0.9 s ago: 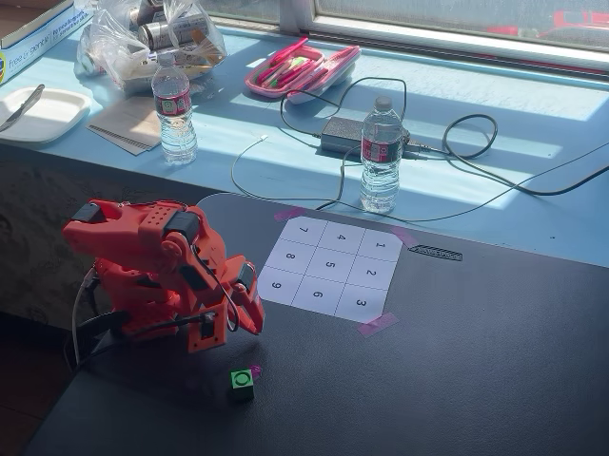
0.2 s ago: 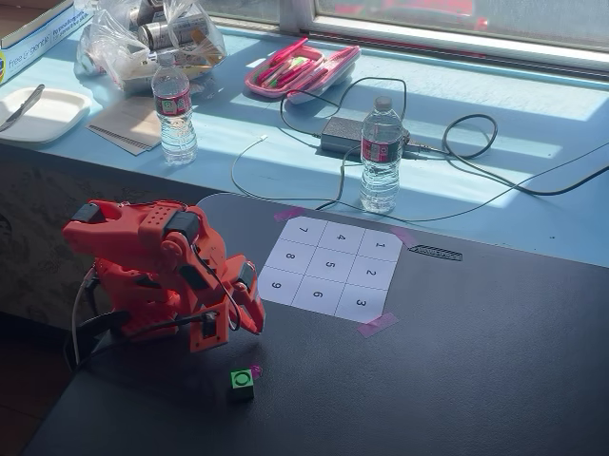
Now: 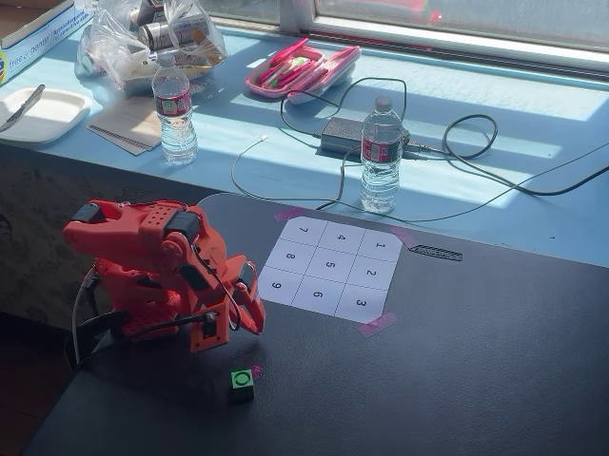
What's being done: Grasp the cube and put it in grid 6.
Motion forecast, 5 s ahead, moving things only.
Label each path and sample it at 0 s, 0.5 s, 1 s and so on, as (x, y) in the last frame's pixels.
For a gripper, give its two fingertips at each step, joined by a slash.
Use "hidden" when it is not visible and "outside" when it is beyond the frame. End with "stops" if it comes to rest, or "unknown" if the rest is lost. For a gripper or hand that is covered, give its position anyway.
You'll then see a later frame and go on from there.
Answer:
green cube: (242, 385) (242, 385) (242, 385) (242, 385) (242, 385) (242, 385) (242, 385) (231, 387) (248, 360) hidden (324, 268)
gripper: (255, 334)/(255, 334) (253, 336)/(253, 335) (248, 333)/(259, 334) (240, 342)/(258, 350) (236, 355)/(258, 367) (229, 359)/(259, 371) (219, 374)/(248, 388) (218, 382)/(229, 387) (228, 365)/(240, 371) (293, 304)/(306, 306) (316, 273)/(327, 273)

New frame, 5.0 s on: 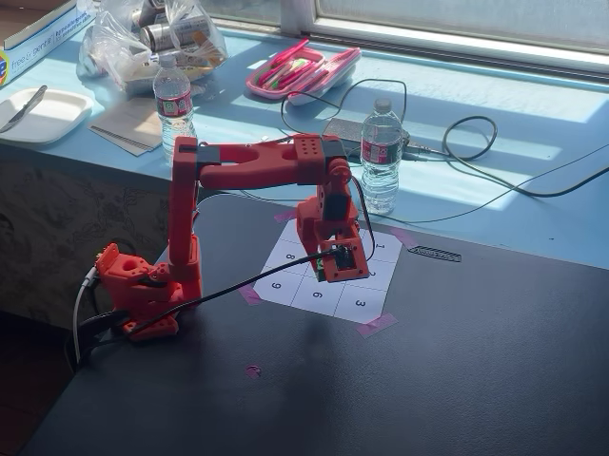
green cube: (324, 268) (326, 271) (314, 285) (307, 294) stops
gripper: (316, 273)/(327, 273) (316, 276)/(327, 276) (307, 282)/(332, 283) (324, 266)/(325, 266) (297, 329)/(298, 329) (281, 345)/(281, 345) (273, 333)/(273, 333) (265, 332)/(265, 332) stops

